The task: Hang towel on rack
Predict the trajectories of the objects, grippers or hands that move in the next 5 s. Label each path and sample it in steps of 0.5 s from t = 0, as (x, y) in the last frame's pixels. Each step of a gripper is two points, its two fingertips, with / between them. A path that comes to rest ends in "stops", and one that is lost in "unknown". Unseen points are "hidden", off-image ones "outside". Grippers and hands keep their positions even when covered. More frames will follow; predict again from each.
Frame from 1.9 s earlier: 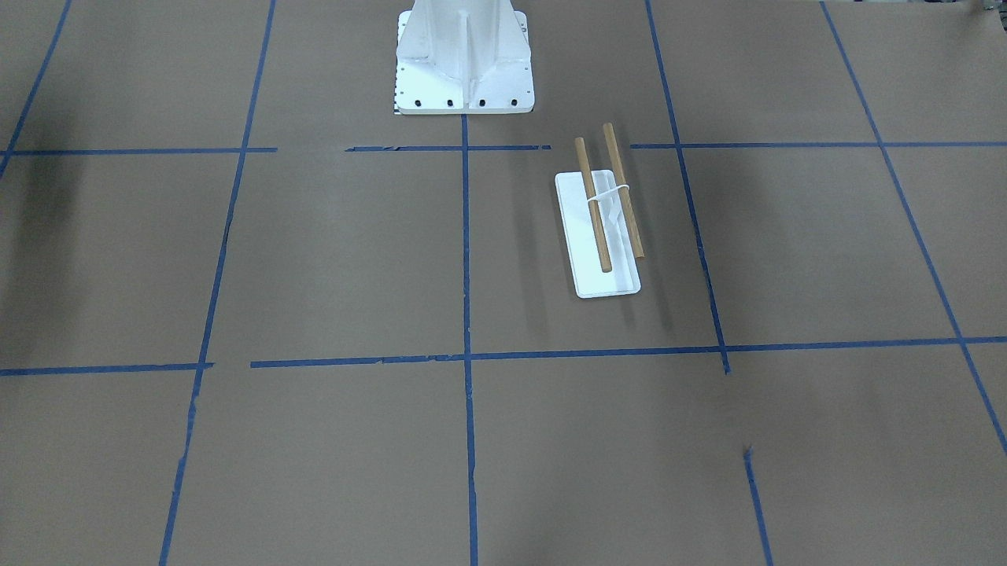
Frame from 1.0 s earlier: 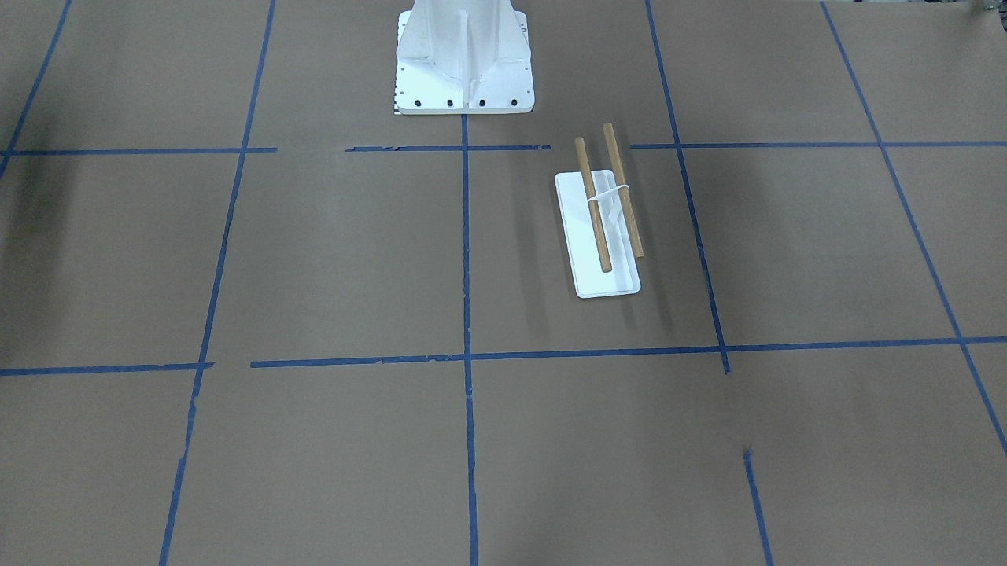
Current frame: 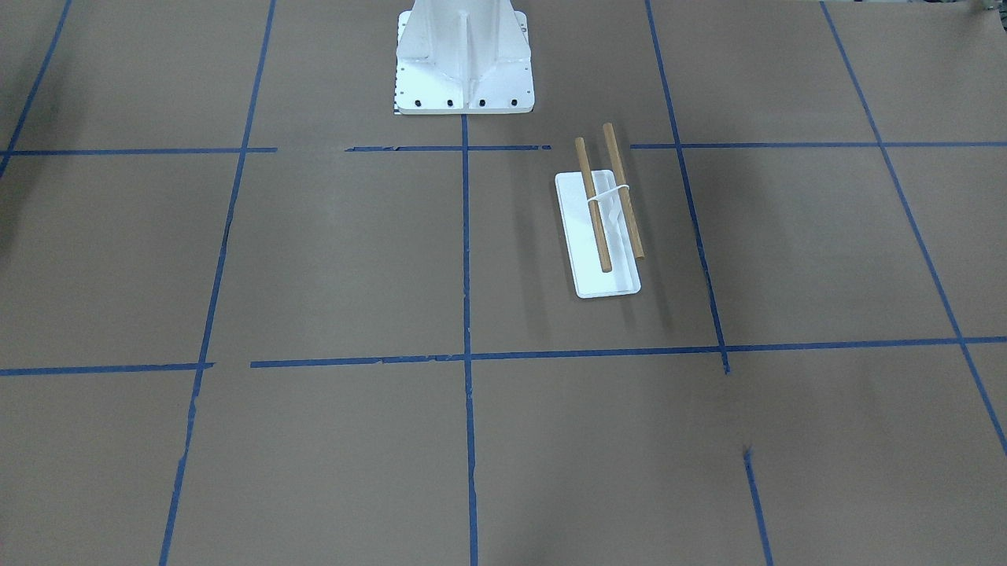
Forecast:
purple towel: hidden hidden hidden hidden hidden hidden hidden (76, 247) (216, 232) (370, 204) (417, 189)
robot's left gripper: outside outside outside outside outside outside outside outside/(962, 235) (847, 259)/(800, 254) (686, 226)/(646, 239) (573, 175)/(534, 197)
robot's right gripper: outside outside outside outside outside outside outside outside (180, 172)/(179, 173) (357, 144)/(356, 145) (422, 128)/(421, 129)

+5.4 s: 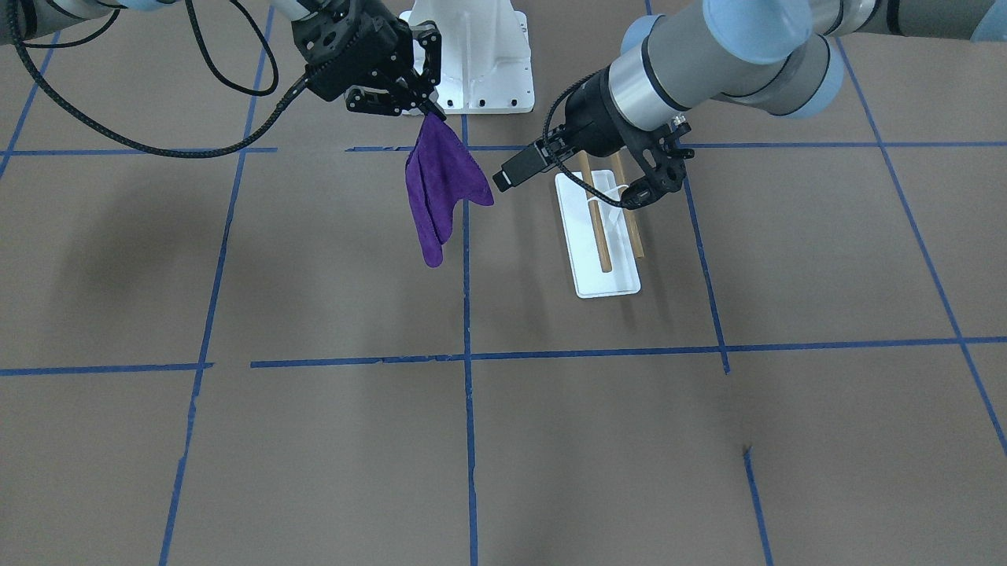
purple towel: (442, 179) (450, 176) (465, 176) (495, 189) (525, 201) (579, 201) (611, 203) (620, 210) (615, 210) (608, 209) (607, 209)
robot's left gripper: (536, 163)/(497, 184) (517, 168)/(480, 188) (491, 176)/(482, 181) (487, 171)/(486, 172) (534, 165)/(533, 165) (616, 171)/(616, 171) (712, 186)/(711, 186) (726, 199)/(722, 200) (751, 206)/(724, 210) (825, 235)/(781, 225) (986, 256)/(925, 238)
robot's right gripper: (442, 118)/(440, 119) (455, 109)/(454, 111) (456, 109)/(455, 110) (452, 108)/(444, 115) (398, 98)/(348, 134) (338, 131)/(279, 161) (319, 143)/(259, 170) (312, 146)/(251, 172) (249, 180)/(188, 195) (106, 237)/(37, 246) outside

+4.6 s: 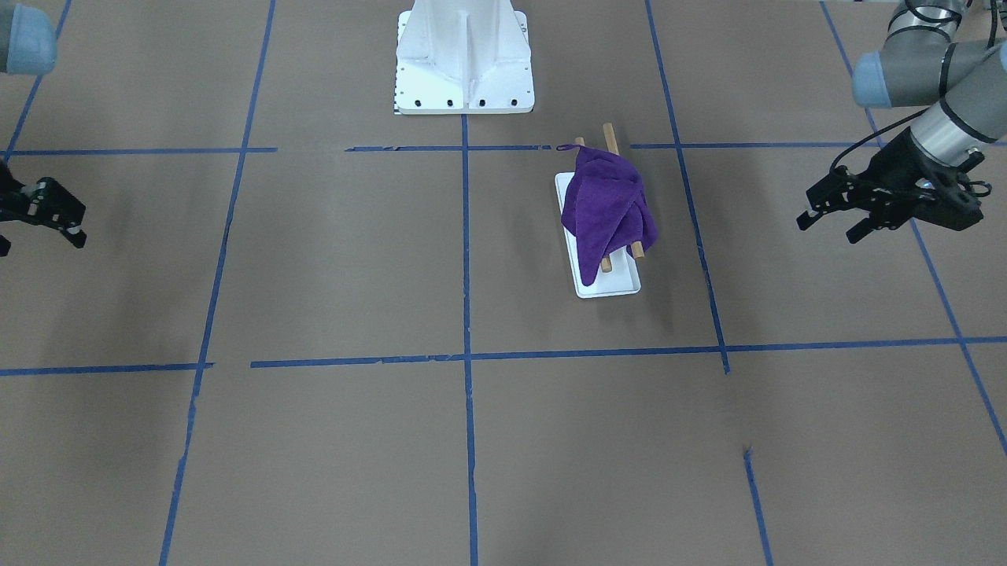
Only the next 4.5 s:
robot's left gripper: (842, 240)/(797, 228) outside/(948, 236) outside outside outside outside outside outside outside/(1005, 202) outside/(1005, 199)
robot's right gripper: (84, 244)/(13, 252) outside outside outside outside outside outside outside outside outside

